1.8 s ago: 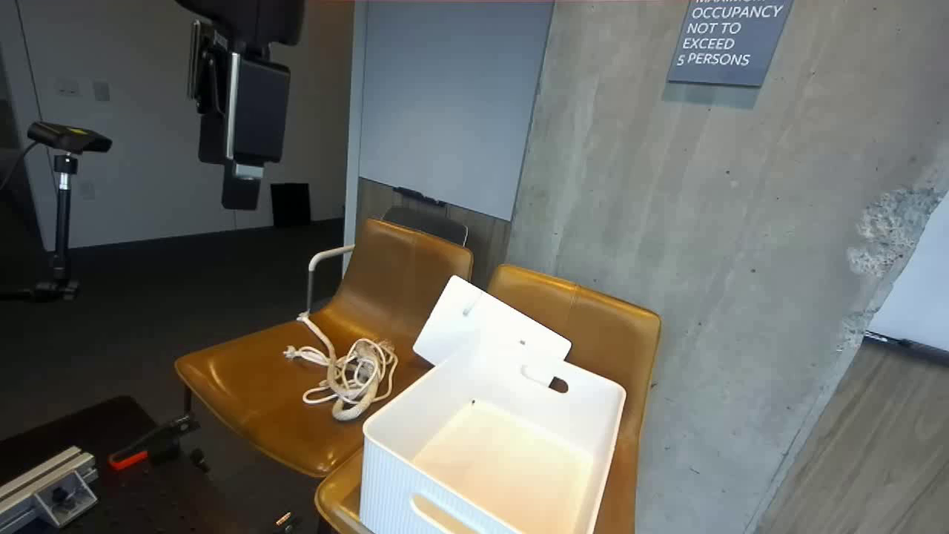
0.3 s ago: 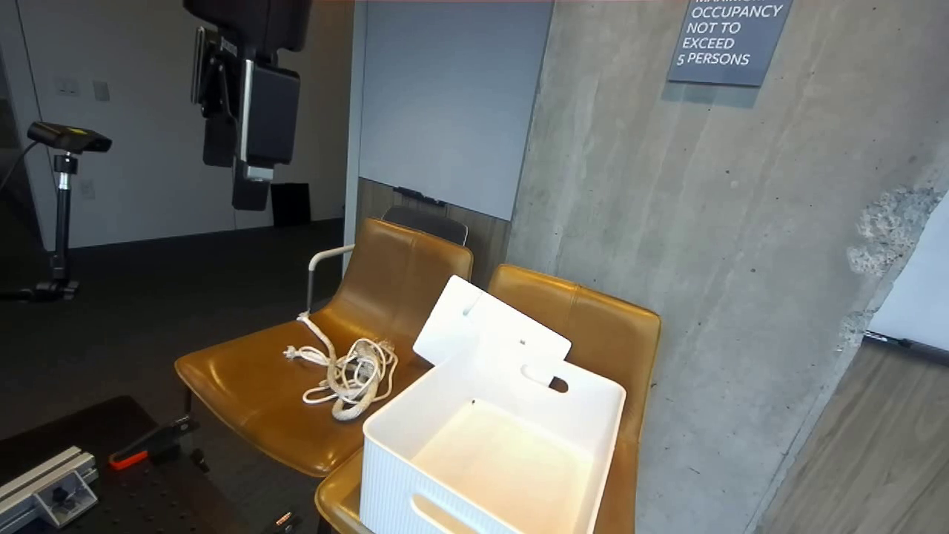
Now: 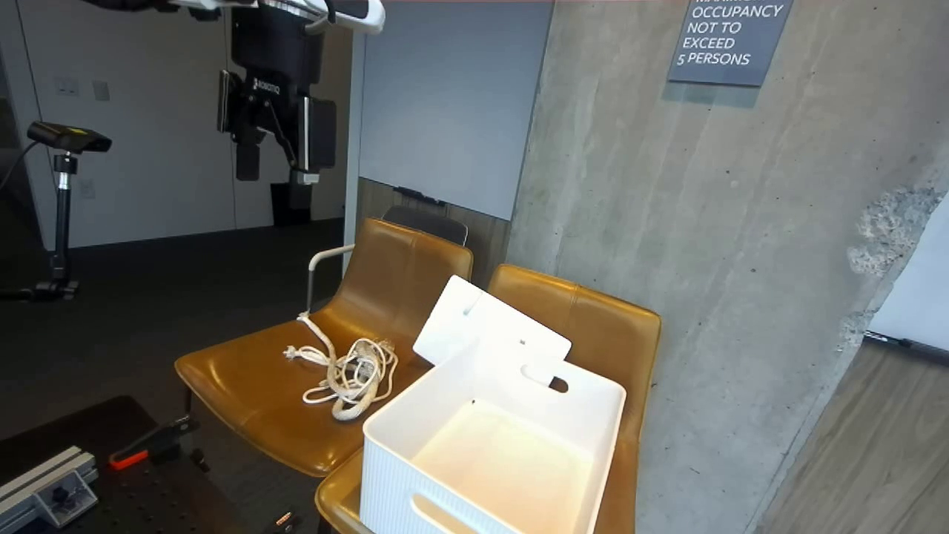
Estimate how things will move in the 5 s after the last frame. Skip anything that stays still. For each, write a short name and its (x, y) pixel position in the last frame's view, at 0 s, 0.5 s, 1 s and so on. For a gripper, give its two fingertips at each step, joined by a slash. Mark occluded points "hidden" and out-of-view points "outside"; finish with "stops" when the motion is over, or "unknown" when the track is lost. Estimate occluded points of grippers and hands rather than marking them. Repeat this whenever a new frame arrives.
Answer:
gripper: (299, 206)/(251, 182) (327, 234)/(273, 226) (350, 264)/(302, 266) (359, 281)/(314, 285) (360, 281)/(316, 285) (383, 304)/(342, 313) (389, 336)/(348, 343) (383, 373)/(342, 378) (378, 391)/(340, 393) (365, 393)/(350, 394) (359, 375)/(359, 375)

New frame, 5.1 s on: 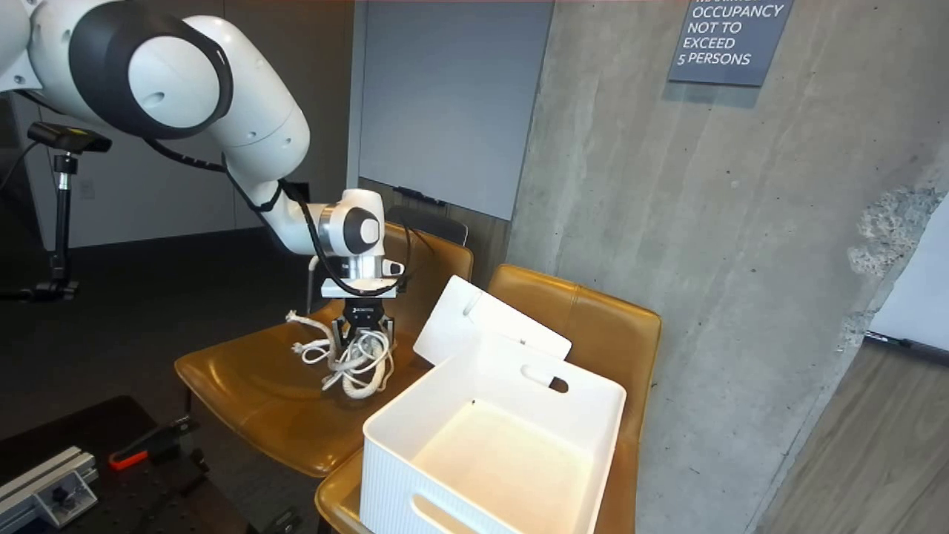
white rope bundle: (351, 357) (401, 305) (494, 249) (570, 211) (559, 255) (553, 321) (537, 380) (523, 414) (514, 436) (506, 458) (503, 466)
gripper: (366, 361)/(366, 361) (415, 285)/(415, 285) (512, 221)/(512, 221) (617, 155)/(617, 155) (608, 189)/(608, 189) (570, 291)/(570, 291) (568, 355)/(568, 355) (518, 406)/(518, 406) (524, 434)/(512, 431) (547, 408)/(505, 401) (598, 398)/(540, 393)

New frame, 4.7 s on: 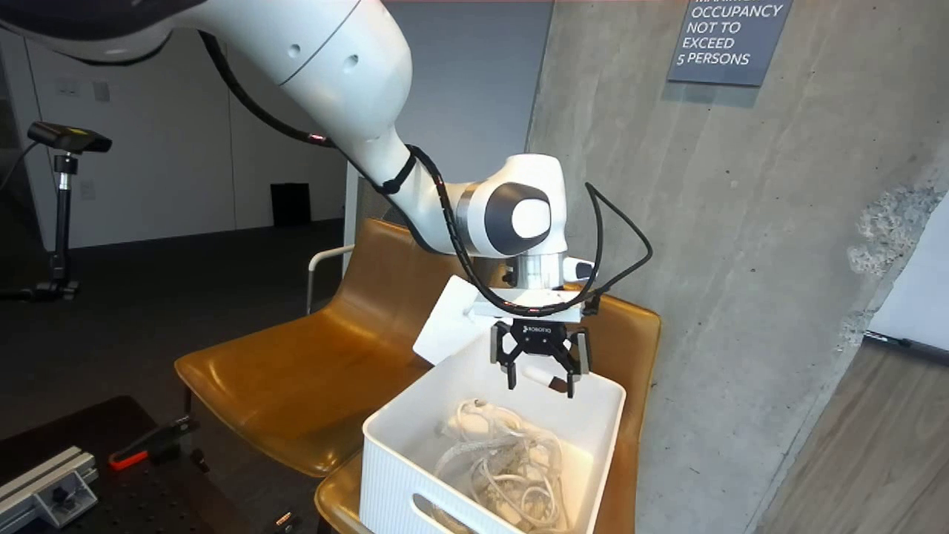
white rope bundle: (503, 466) (503, 466) (503, 466) (501, 470) (502, 473) (503, 476) (499, 470) (499, 404) (479, 310) (427, 245) (363, 224)
gripper: (569, 395)/(516, 388) (589, 414)/(532, 406) (551, 441)/(500, 431) (534, 474)/(484, 467) (531, 485)/(494, 482) (512, 486)/(505, 485) (501, 462)/(501, 462) (520, 369)/(520, 369) (503, 242)/(503, 242) (429, 159)/(429, 159) (366, 139)/(366, 139)

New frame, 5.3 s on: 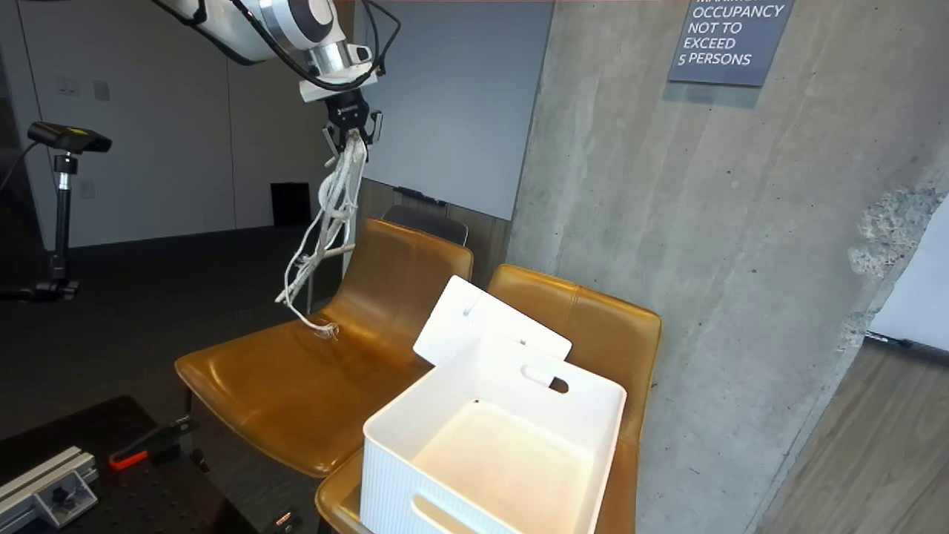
white rope bundle: (328, 221) (391, 251) (380, 279) (359, 308) (345, 329) (346, 344) (344, 359) stops
gripper: (371, 160)/(371, 160) (411, 175)/(411, 175) (415, 201)/(415, 201) (362, 246)/(362, 246) (374, 277)/(374, 277) (377, 287)/(363, 288) (402, 263)/(368, 266) (395, 257)/(352, 256) (396, 259)/(351, 259) (396, 259)/(351, 259) (388, 265)/(343, 265)

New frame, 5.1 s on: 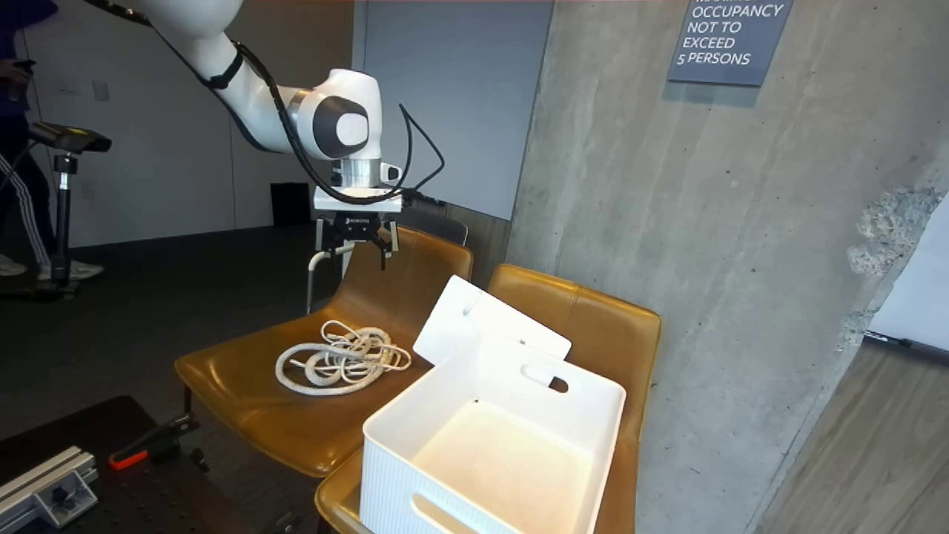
white rope bundle: (344, 359) (344, 359) (344, 359) (344, 359) (344, 360) (343, 360) (338, 359) (331, 354) (330, 334) (354, 299) (426, 257)
gripper: (383, 268)/(339, 269) (336, 286)/(292, 292) (318, 293)/(276, 300) (340, 326)/(301, 331) (353, 358)/(316, 362) (357, 370)/(324, 374) (342, 369)/(329, 370) (322, 359)/(316, 359) (322, 319)/(315, 320) (367, 253)/(360, 255) (455, 178)/(446, 182)

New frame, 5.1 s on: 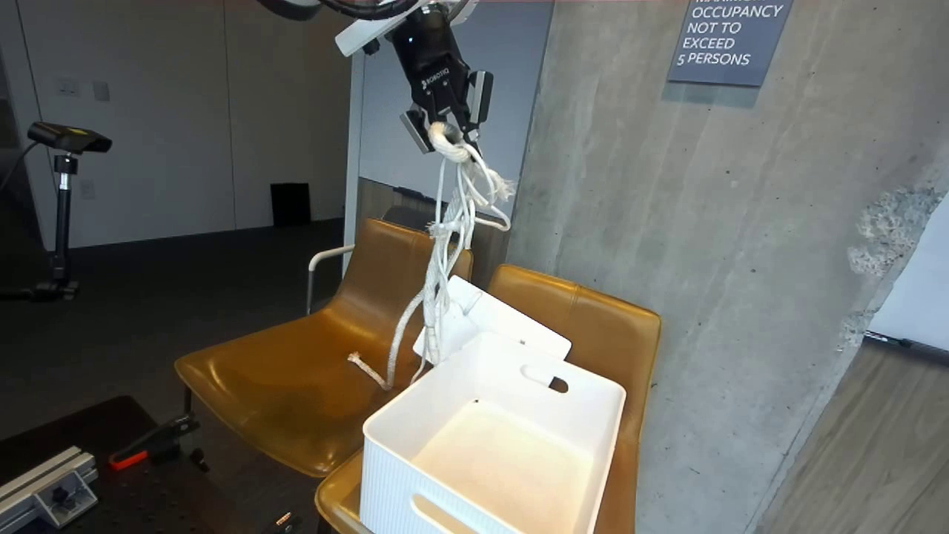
white rope bundle: (448, 245) (499, 200) (512, 210) (507, 257) (494, 370) (481, 453) stops
gripper: (478, 161)/(469, 165) (540, 86)/(529, 92) (567, 26)/(555, 35) (549, 154)/(539, 159) (533, 234)/(519, 240) (517, 241)/(471, 256) (403, 247)/(357, 262) (371, 276)/(327, 289) (378, 304)/(338, 313) (390, 313)/(352, 314) (411, 351)/(380, 353)

